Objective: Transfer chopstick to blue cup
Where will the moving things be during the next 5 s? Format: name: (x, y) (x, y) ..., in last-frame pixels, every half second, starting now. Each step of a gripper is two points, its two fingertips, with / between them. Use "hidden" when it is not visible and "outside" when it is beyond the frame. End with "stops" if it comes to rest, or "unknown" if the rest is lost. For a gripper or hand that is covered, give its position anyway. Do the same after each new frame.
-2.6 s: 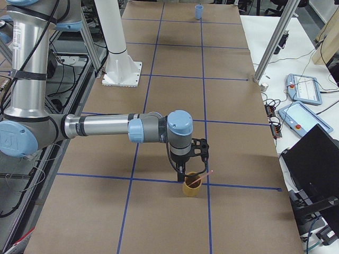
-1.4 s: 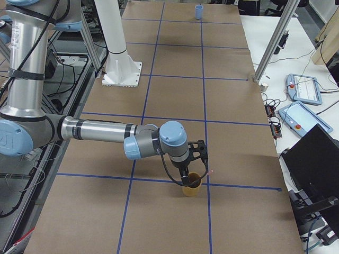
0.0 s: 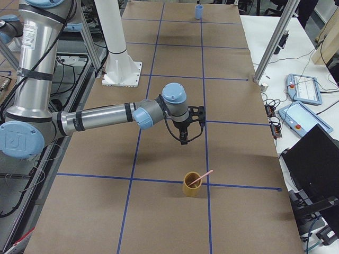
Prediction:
blue cup: (199, 12) (199, 12) (199, 12) (199, 11) (200, 7) (201, 10) (200, 26) (191, 47) (185, 59) (182, 64) (179, 70)
robot's left gripper: (200, 3)/(197, 7) (199, 8)/(196, 12) (198, 12)/(196, 16) (196, 15)/(196, 16) (197, 11)/(197, 11) (202, 7)/(202, 7) (201, 25)/(201, 26) (189, 51)/(189, 51) (179, 71)/(179, 71) (177, 73)/(177, 74) (181, 64)/(181, 69)

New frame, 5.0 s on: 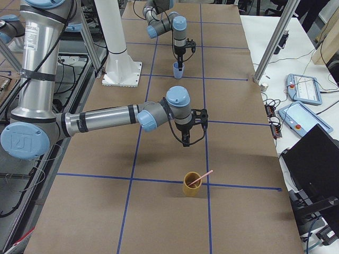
pink chopstick: (200, 179) (200, 179) (200, 179) (200, 179) (200, 179) (200, 179) (200, 179) (201, 177) (203, 173) (206, 162) (210, 131)
robot's left gripper: (182, 62)/(183, 67) (199, 36)/(199, 41) (215, 9)/(213, 14) outside outside stops
robot's right gripper: (188, 129)/(188, 145) (188, 129)/(188, 145) (188, 131)/(189, 148) (189, 143)/(192, 159) (200, 154)/(204, 171) (207, 165)/(212, 181) (208, 171)/(211, 178) (207, 174)/(208, 175) (211, 168)/(211, 170) (220, 159)/(221, 161) (227, 129)/(227, 131)

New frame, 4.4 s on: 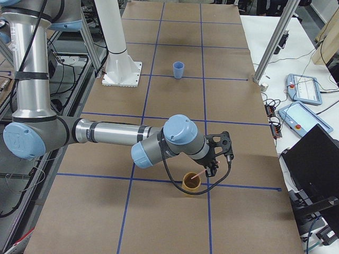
pink chopstick: (205, 170) (209, 139) (211, 108) (203, 79) (193, 60) (187, 61) (182, 63) (182, 64) stops
robot's right gripper: (218, 163)/(218, 165) (226, 138)/(226, 139) (224, 105)/(224, 106) (214, 76)/(214, 77) (201, 59)/(200, 59) (190, 58)/(190, 58) (187, 61)/(186, 61) (186, 61)/(185, 62) (190, 53)/(184, 59) (203, 54)/(199, 63) (220, 79)/(222, 91)

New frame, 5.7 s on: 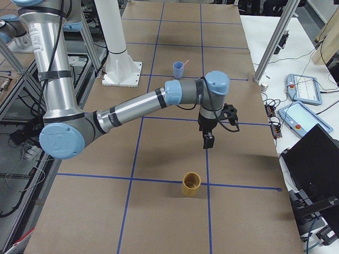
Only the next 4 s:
robot's right gripper: (194, 141)/(198, 158) (175, 161)/(177, 179) stops

